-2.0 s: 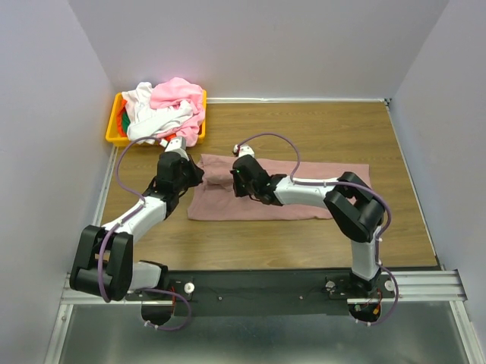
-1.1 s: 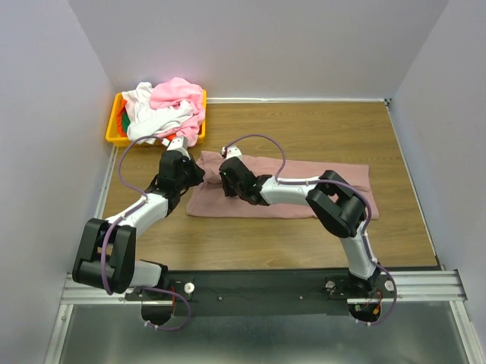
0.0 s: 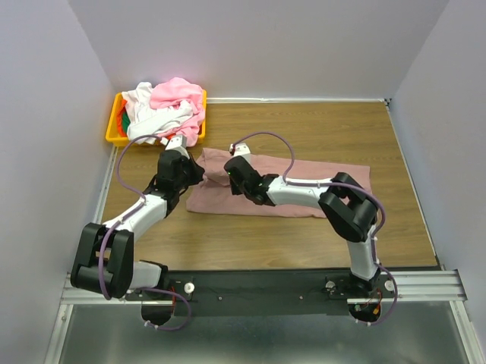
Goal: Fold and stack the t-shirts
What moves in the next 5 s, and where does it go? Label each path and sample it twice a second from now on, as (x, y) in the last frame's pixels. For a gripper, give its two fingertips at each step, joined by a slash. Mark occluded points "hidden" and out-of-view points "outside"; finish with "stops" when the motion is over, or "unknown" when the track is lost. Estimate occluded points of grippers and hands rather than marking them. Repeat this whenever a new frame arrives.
dusty pink t-shirt: (279, 187) (279, 187) (279, 187) (279, 187) (279, 187) (279, 188) (281, 188) (289, 190) (290, 197) (290, 195) (290, 193)
robot's left gripper: (203, 169)/(203, 169) (202, 177)/(202, 177) (205, 183)/(205, 183) (212, 193)/(212, 193) (201, 198)/(217, 193) (215, 173)/(230, 169) (227, 179)/(242, 176) (235, 168)/(250, 166) (235, 159)/(251, 158) (236, 181)/(253, 180) (244, 170)/(260, 169)
robot's right gripper: (234, 183)/(234, 183) (243, 185)/(243, 185) (248, 186)/(248, 186) (254, 194)/(254, 194) (249, 198)/(261, 195) (268, 175)/(283, 174) (289, 171)/(303, 172) (295, 187)/(309, 189) (299, 193)/(315, 196) (298, 196)/(318, 199) (292, 201)/(311, 204)

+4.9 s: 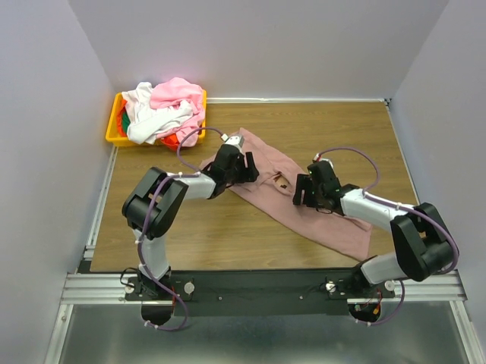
dusty pink t-shirt: (289, 193) (294, 195) (294, 195) (292, 194) (292, 190) (290, 189) (286, 193) (278, 196) (274, 195) stops
robot's left gripper: (243, 173)/(259, 172) (241, 157)/(257, 156) (243, 144)/(260, 144) (245, 169)/(261, 168) (247, 155)/(261, 154) (246, 150)/(260, 149) (241, 150)/(257, 151) (242, 162)/(257, 162) (247, 153)/(262, 153) (238, 138)/(255, 138) (230, 195)/(245, 196)
robot's right gripper: (293, 200)/(313, 202) (288, 206)/(307, 208) (294, 203)/(313, 206) (296, 209)/(316, 212) (292, 203)/(312, 206) (289, 203)/(310, 207) (282, 211)/(302, 214) (270, 218)/(290, 219) (260, 218)/(280, 219) (261, 212)/(281, 213) (289, 231)/(310, 233)

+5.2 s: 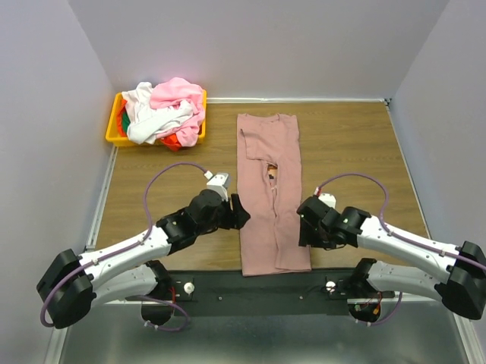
dusty pink t-shirt: (271, 195) (271, 195) (271, 195) (271, 195) (271, 195) (271, 193) (270, 185) (270, 176) (270, 171) (270, 166) (269, 164)
robot's left gripper: (235, 213)/(250, 215) (238, 247)/(252, 249) (236, 257)/(251, 257) (239, 262)/(248, 262) (246, 269)/(249, 269) (248, 267)/(248, 267) (254, 240)/(254, 240) (249, 214)/(249, 214) (246, 196)/(246, 196) (246, 181)/(246, 181) (243, 176)/(249, 174)
robot's right gripper: (299, 242)/(318, 244) (305, 256)/(318, 258) (309, 264)/(314, 265) (309, 264)/(311, 264) (309, 264)/(310, 265) (308, 261)/(308, 261) (305, 238)/(305, 238) (302, 211)/(302, 211) (301, 185)/(301, 185) (301, 170)/(301, 170) (292, 164)/(301, 164)

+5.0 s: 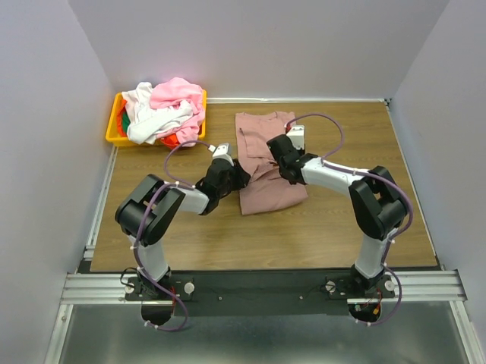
robot's left gripper: (243, 176)/(249, 174) (233, 170)/(249, 167) (232, 196)/(247, 195) (237, 207)/(251, 206) (239, 209)/(251, 208) (242, 211)/(251, 210) (250, 209)/(250, 209) (243, 210)/(243, 210) (243, 207)/(243, 207) (242, 206)/(242, 206) (248, 206)/(248, 206)
robot's right gripper: (292, 164)/(301, 164) (285, 151)/(308, 153) (292, 187)/(309, 189) (298, 199)/(312, 201) (301, 203)/(309, 204) (302, 202)/(305, 203) (303, 202)/(303, 202) (305, 205)/(305, 205) (308, 201)/(308, 201) (315, 191)/(315, 191) (317, 178)/(317, 178)

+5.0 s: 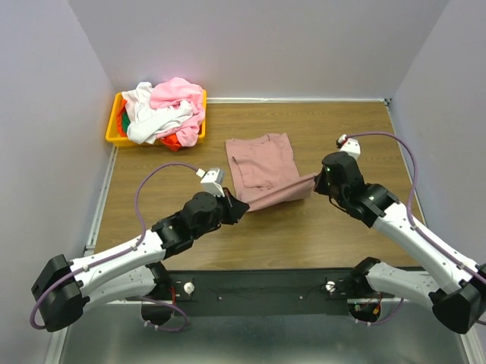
dusty pink t-shirt: (266, 172) (267, 172) (267, 168) (267, 164) (267, 160) (264, 155) stops
robot's left gripper: (248, 205)/(248, 205) (247, 200)/(247, 200) (239, 179)/(239, 179) (236, 155)/(236, 155) (233, 149)/(233, 149) (217, 138)/(233, 132) (219, 153)/(234, 150) (225, 162)/(237, 160) (228, 162)/(234, 161) (229, 162)/(234, 162) (226, 161)/(238, 160)
robot's right gripper: (318, 178)/(318, 178) (311, 168)/(311, 168) (302, 145)/(302, 145) (298, 128)/(298, 128) (293, 125)/(293, 125) (282, 114)/(306, 115) (284, 139)/(305, 140) (287, 145)/(303, 147) (283, 152)/(297, 155) (279, 153)/(288, 156) (280, 158)/(281, 158)

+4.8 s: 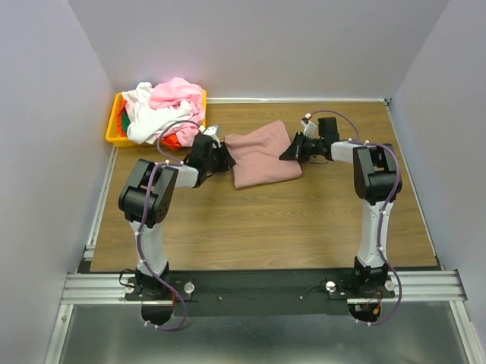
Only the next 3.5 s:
dusty pink t-shirt: (264, 156) (273, 150) (313, 138) (339, 130) (359, 128) (365, 129) stops
robot's left gripper: (229, 162)/(236, 161) (218, 146)/(236, 144) (212, 136)/(232, 136) (210, 141)/(230, 140) (204, 137)/(225, 137) (199, 120)/(222, 123) (191, 130)/(215, 132) (190, 130)/(214, 132)
robot's right gripper: (279, 159)/(280, 159) (293, 149)/(293, 149) (331, 140)/(331, 140) (363, 133)/(363, 133) (379, 129)/(379, 129) (374, 127)/(398, 131) (360, 128)/(384, 136) (341, 155)/(364, 163)

